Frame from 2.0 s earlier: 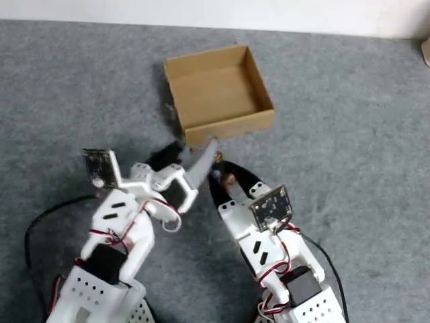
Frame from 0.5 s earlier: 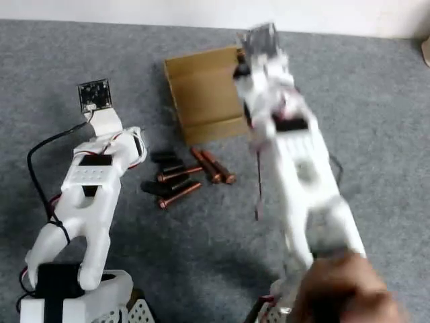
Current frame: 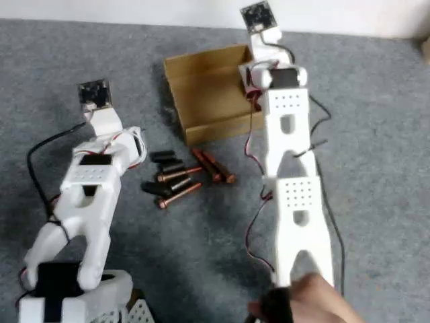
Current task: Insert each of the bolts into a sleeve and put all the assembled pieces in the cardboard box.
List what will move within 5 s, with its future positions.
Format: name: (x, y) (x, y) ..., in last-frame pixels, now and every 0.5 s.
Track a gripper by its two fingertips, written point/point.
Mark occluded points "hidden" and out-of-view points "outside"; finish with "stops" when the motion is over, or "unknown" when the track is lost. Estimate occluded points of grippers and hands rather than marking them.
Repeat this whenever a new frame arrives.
right gripper: (247, 91)/(261, 87) (245, 89)/(270, 83) (247, 39)/(279, 42) (222, 140)/(252, 125) (215, 185)/(247, 168) (200, 186)/(227, 165) (202, 179)/(224, 163) (203, 177)/(225, 162) (205, 174)/(225, 161) (208, 176)/(228, 164) (215, 184)/(234, 172)

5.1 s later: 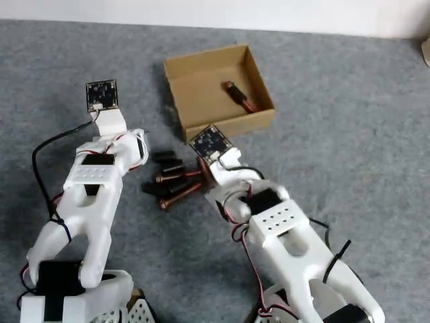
copper bolt: hidden hidden (223, 172) (248, 176) (279, 180) (304, 183) hidden hidden hidden (196, 221) hidden
left gripper: (124, 159)/(132, 159) (124, 159)/(132, 159) (124, 159)/(132, 159) (124, 159)/(132, 159) (124, 159)/(132, 159) (124, 159)/(132, 159) (124, 159)/(132, 159) (124, 159)/(132, 159) (126, 159)/(133, 161) (144, 174)/(148, 184) (180, 211)/(178, 233)
right gripper: (216, 185)/(235, 174) (214, 183)/(232, 171) (218, 178)/(229, 170) (244, 178)/(253, 175) (274, 180)/(284, 181) (288, 187)/(296, 190) (234, 211)/(236, 207) (202, 227)/(205, 206) (227, 211)/(241, 187) (262, 181)/(283, 177) (265, 169)/(277, 168)

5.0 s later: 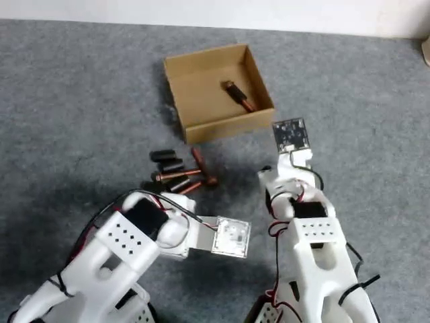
left gripper: (180, 211)/(178, 233) (185, 214)/(183, 231) (189, 216)/(188, 228) (188, 212)/(188, 220) (150, 182)/(156, 186) (104, 169)/(113, 169) (80, 182)/(89, 180) (63, 187)/(72, 184) stops
right gripper: (265, 169)/(277, 168) (265, 169)/(277, 168) (265, 169)/(277, 168) (265, 168)/(277, 168) (265, 167)/(277, 166) (248, 173)/(260, 169) (207, 186)/(219, 173) (162, 182)/(174, 167) (147, 190)/(160, 172) (148, 196)/(160, 180) (150, 198)/(159, 185)

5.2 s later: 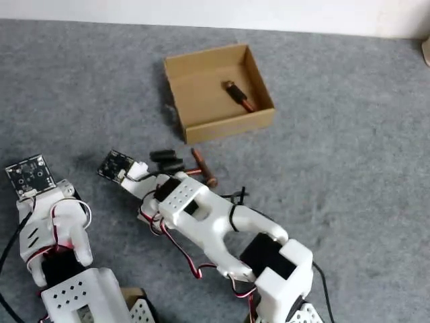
copper bolt: hidden hidden hidden (105, 122) (108, 129) (135, 141) (153, 147) (171, 153) (177, 157) (185, 165) (190, 177)
black sleeve: hidden hidden (151, 194) (170, 184) (187, 177) (190, 176) stops
left gripper: (60, 188)/(69, 184) (62, 186)/(71, 183) (66, 181)/(75, 179) (97, 132)/(109, 128) (107, 128)/(119, 122) (127, 136)/(140, 131) (145, 143)/(158, 138) (163, 149)/(176, 145) (171, 152)/(184, 148) (176, 157)/(203, 155) (165, 153)/(212, 155)
right gripper: (150, 199)/(159, 186) (150, 200)/(158, 188) (149, 200)/(158, 189) (164, 191)/(177, 177) (180, 191)/(194, 172) (183, 192)/(198, 171) stops

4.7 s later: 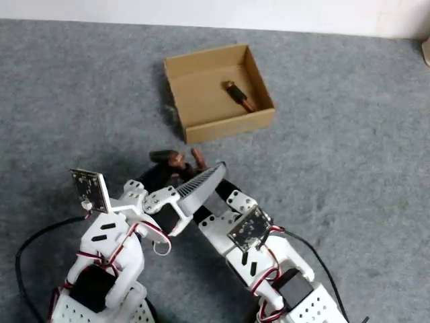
copper bolt: (189, 174) (191, 178) (192, 180) (192, 180) (202, 172) (231, 154) (242, 126) (244, 96) hidden (251, 102) (251, 102)
black sleeve: (191, 177) (191, 178) (191, 178) (191, 178) (201, 170) (230, 151) (241, 124) (244, 95) hidden (251, 100) (251, 100)
left gripper: (175, 159)/(224, 164) (160, 150)/(206, 151) (155, 146)/(182, 145) (139, 146)/(149, 145) (132, 161)/(140, 162) (128, 167)/(136, 167) stops
right gripper: (185, 192)/(200, 172) (184, 192)/(199, 172) (184, 192)/(199, 172) (184, 192)/(199, 172) (194, 184)/(209, 164) (223, 158)/(238, 146) (234, 129)/(250, 120) (237, 99)/(252, 93) (244, 89)/(258, 84) (247, 75)/(273, 71) (255, 32)/(287, 34)

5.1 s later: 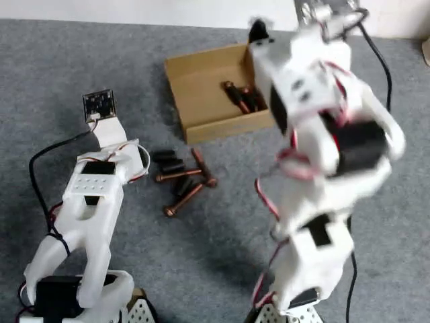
left gripper: (126, 166)/(134, 166) (126, 166)/(134, 166) (126, 166)/(134, 166) (134, 164)/(142, 166) (152, 167)/(158, 175) (168, 173)/(173, 189) (171, 171)/(175, 190) (172, 169)/(176, 188) (173, 168)/(177, 186) (172, 168)/(176, 185) (167, 167)/(174, 183)
right gripper: (257, 20)/(290, 24) (214, 152)/(242, 138) (212, 201)/(242, 180) (211, 205)/(240, 184) stops

